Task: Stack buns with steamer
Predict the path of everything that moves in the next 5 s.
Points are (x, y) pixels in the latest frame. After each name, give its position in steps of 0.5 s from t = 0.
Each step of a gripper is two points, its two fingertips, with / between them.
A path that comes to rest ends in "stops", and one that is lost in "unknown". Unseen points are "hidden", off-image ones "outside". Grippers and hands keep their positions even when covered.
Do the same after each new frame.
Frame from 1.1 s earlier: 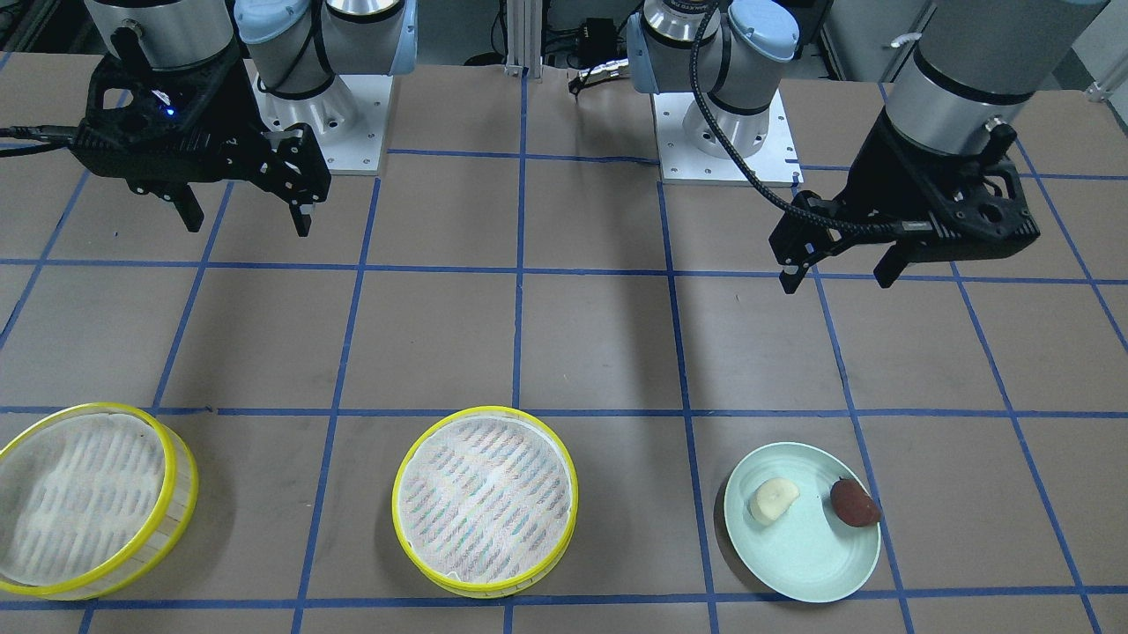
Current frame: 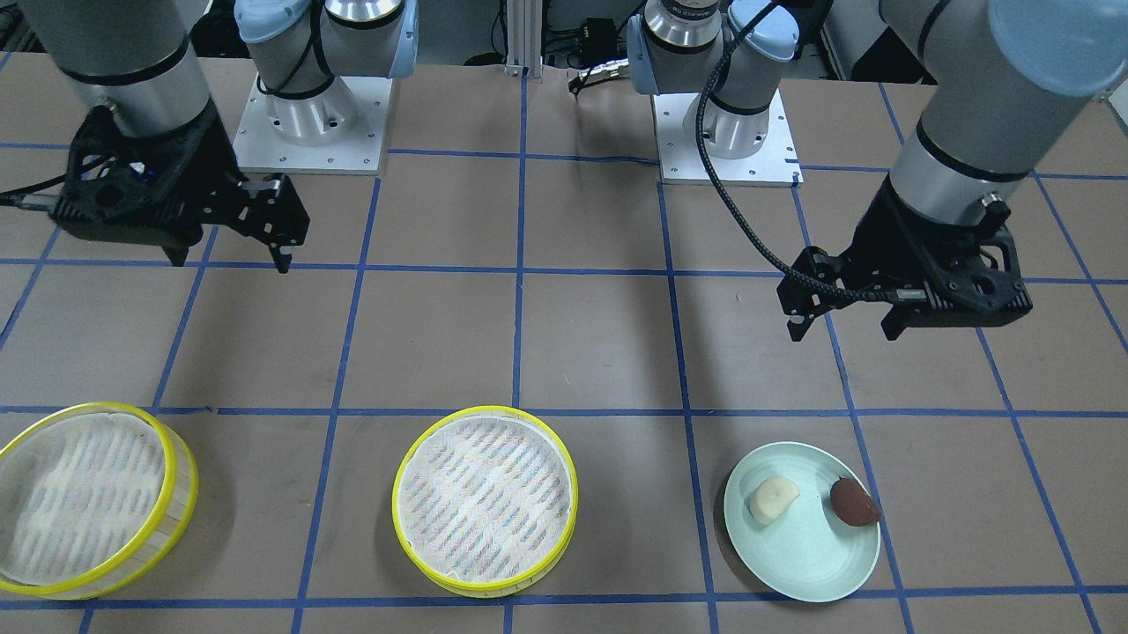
yellow-rimmed steamer tray: (90, 500) (90, 500) (90, 500) (91, 496) (93, 492) (91, 490) (100, 489) (145, 486) (228, 482) (366, 476) (438, 478)
white bun: (772, 502) (772, 502) (771, 503) (766, 516) (760, 529) (707, 531) (605, 517) (569, 509) (548, 504) (548, 504) hidden
robot's left gripper: (889, 357)/(804, 357) (877, 454)/(798, 440) (825, 492)/(759, 468) (805, 499)/(755, 479) (799, 510)/(791, 508) (704, 514)/(696, 513) (543, 487)/(536, 488) (525, 476)/(496, 479) (602, 488)/(532, 490) (801, 507)/(726, 507) (903, 495)/(830, 495)
robot's right gripper: (248, 291)/(156, 284) (95, 401)/(8, 395) (29, 472)/outside (23, 492)/outside (14, 494)/outside outside outside (48, 468)/(40, 467) (118, 458)/(110, 456) (282, 439)/(275, 436) (381, 430)/(374, 427)

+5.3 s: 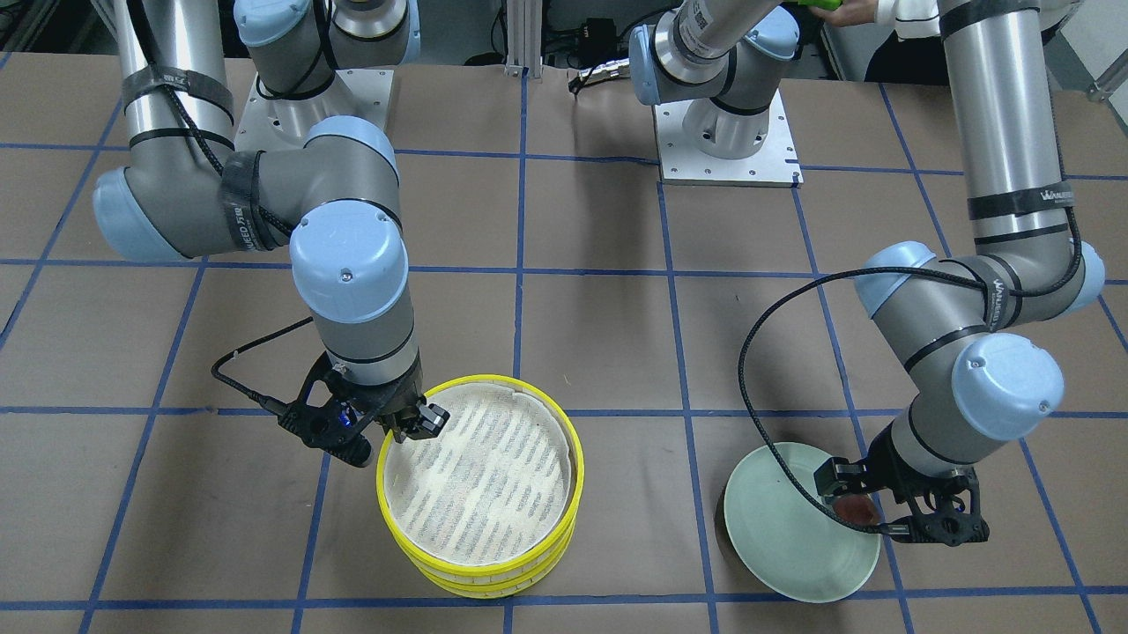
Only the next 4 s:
brown bun: (853, 502) (853, 502) (842, 501) (735, 495) (628, 488) (567, 494) (530, 505) (511, 511) (511, 511)
robot's left gripper: (895, 495)/(827, 496) (878, 506)/(828, 507) (866, 513)/(854, 513) (807, 525)/(799, 526) (653, 503)/(648, 505) (543, 478)/(538, 480) (550, 464)/(506, 480) (650, 462)/(575, 468) (838, 408)/(754, 413)
robot's right gripper: (403, 432)/(396, 429) (410, 439)/(404, 436) (409, 441)/(403, 438) (407, 447)/(401, 443) (419, 461)/(381, 441) (379, 412)/(304, 386) (323, 281)/(228, 271) (322, 242)/(220, 243) (321, 222)/(219, 224)

